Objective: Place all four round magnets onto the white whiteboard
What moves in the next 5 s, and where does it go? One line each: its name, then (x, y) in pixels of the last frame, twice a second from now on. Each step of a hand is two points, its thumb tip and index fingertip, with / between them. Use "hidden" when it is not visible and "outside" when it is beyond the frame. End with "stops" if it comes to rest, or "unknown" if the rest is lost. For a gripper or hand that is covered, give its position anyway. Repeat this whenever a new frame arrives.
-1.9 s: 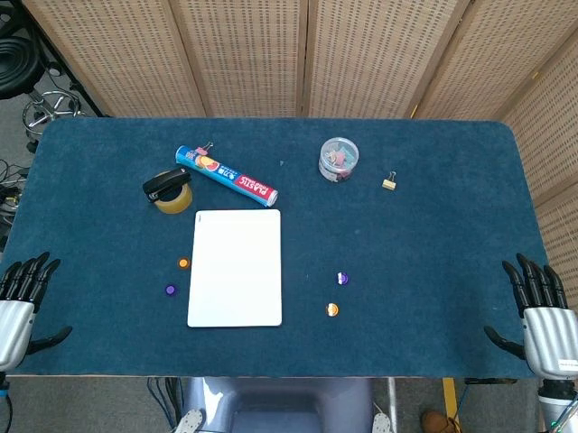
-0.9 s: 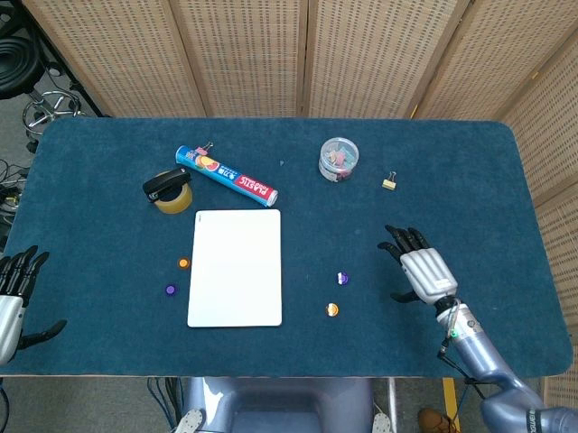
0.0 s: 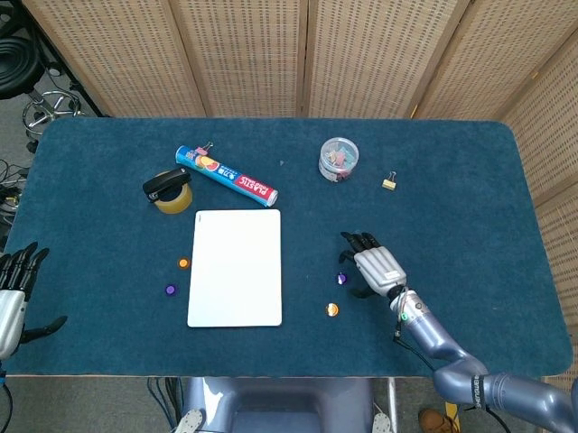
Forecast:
purple round magnet: (342, 279) (342, 279) (342, 279) (342, 279) (342, 279) (342, 279) (336, 279) (311, 274) (267, 270) (255, 270) (255, 270)
left robot hand: (67, 318)/(49, 249) (65, 316)/(45, 248) (63, 316)/(44, 248) (62, 316)/(42, 248) (62, 316)/(41, 248) (62, 317)/(42, 248) (62, 317)/(43, 249) (63, 318)/(43, 250) (59, 317)/(38, 248) stops
right robot hand: (350, 290)/(340, 262) (343, 290)/(333, 266) (343, 288)/(335, 268) (342, 287)/(335, 270) (342, 286)/(337, 271) (345, 285)/(341, 273) (341, 285)/(337, 273) (317, 281)/(312, 266) (273, 277)/(268, 263) (262, 276)/(249, 246) (274, 286)/(252, 236)

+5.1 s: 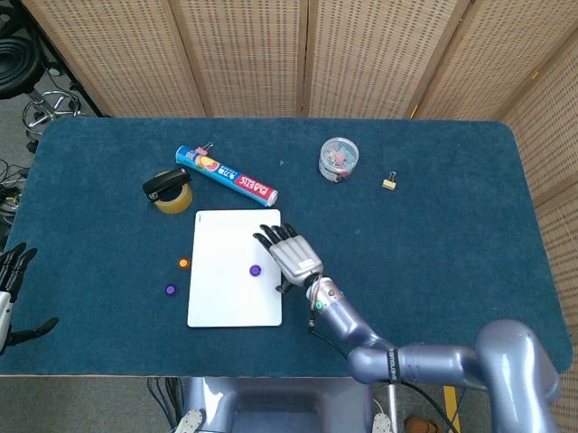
orange round magnet: hidden (331, 309) (331, 309) (331, 309) (331, 309) (331, 309) (331, 310) (330, 312) (312, 310) (283, 306) (262, 305)
right robot hand: (277, 289)/(254, 235) (315, 310)/(297, 274) (332, 319)/(319, 293) (333, 318)/(324, 298) (335, 318)/(326, 302) (335, 317)/(328, 303) (336, 317)/(329, 304) (335, 318)/(329, 305) (318, 317)/(312, 303) (289, 314)/(281, 299) (267, 313)/(260, 298)

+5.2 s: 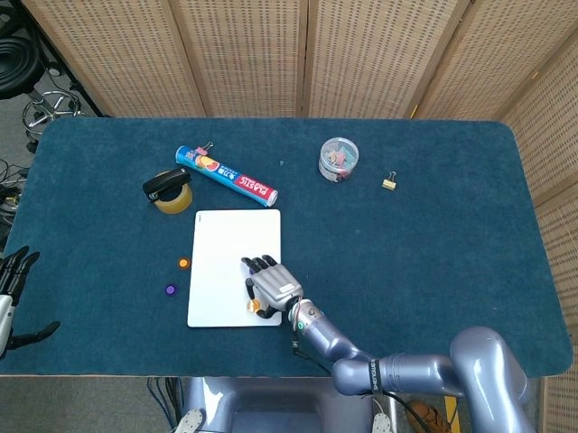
left robot hand: (60, 323)/(39, 253) (61, 323)/(40, 253) (70, 315)/(52, 245) (104, 301)/(109, 234) (141, 286)/(151, 228) (159, 276)/(169, 236) (169, 271)/(176, 245) (174, 271)/(180, 250) (177, 272)/(182, 253) stops
right robot hand: (258, 312)/(252, 298) (259, 309)/(247, 290) (322, 306)/(296, 255) (413, 311)/(405, 248) (446, 326)/(452, 263) (449, 328)/(455, 267) (449, 328)/(454, 269) stops

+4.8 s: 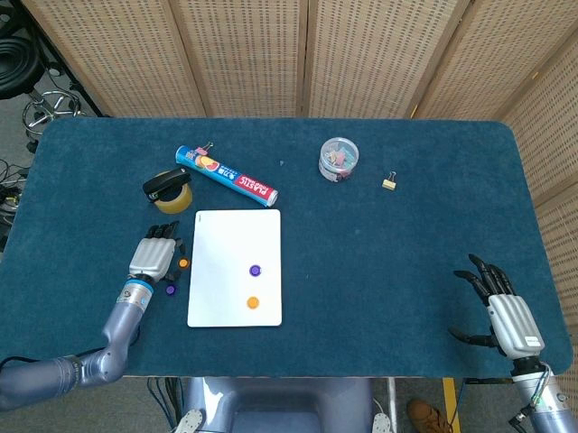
orange round magnet: (183, 262) (183, 262) (182, 265) (182, 262) (197, 274) (207, 296) (208, 303) stops
left robot hand: (179, 272)/(183, 254) (181, 272)/(183, 255) (179, 272)/(182, 259) (178, 270)/(182, 256) (192, 281)/(198, 267) (202, 302)/(208, 289) (203, 311)/(211, 296) (199, 308)/(207, 289) (184, 301)/(190, 281) (169, 300)/(174, 280) (172, 300)/(177, 280)

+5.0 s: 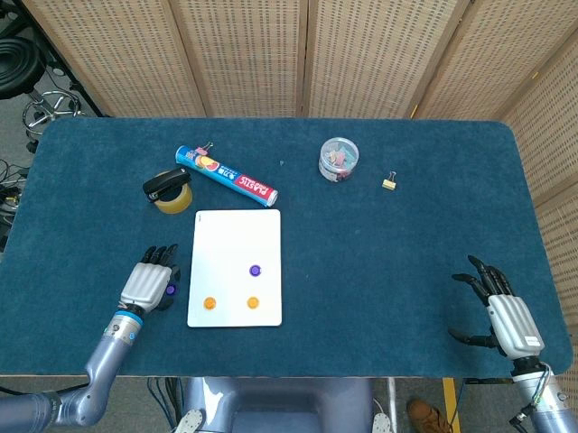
purple round magnet: (171, 290) (171, 290) (171, 290) (169, 290) (169, 288) (176, 281) (204, 268) (213, 267) stops
left robot hand: (172, 300)/(177, 280) (172, 299)/(178, 281) (170, 298)/(173, 282) (168, 297)/(171, 284) (167, 295)/(172, 282) (173, 290)/(180, 274) (203, 276)/(208, 262) (213, 275)/(217, 261) (215, 273)/(220, 246) (199, 267)/(207, 215) (139, 285)/(136, 221)

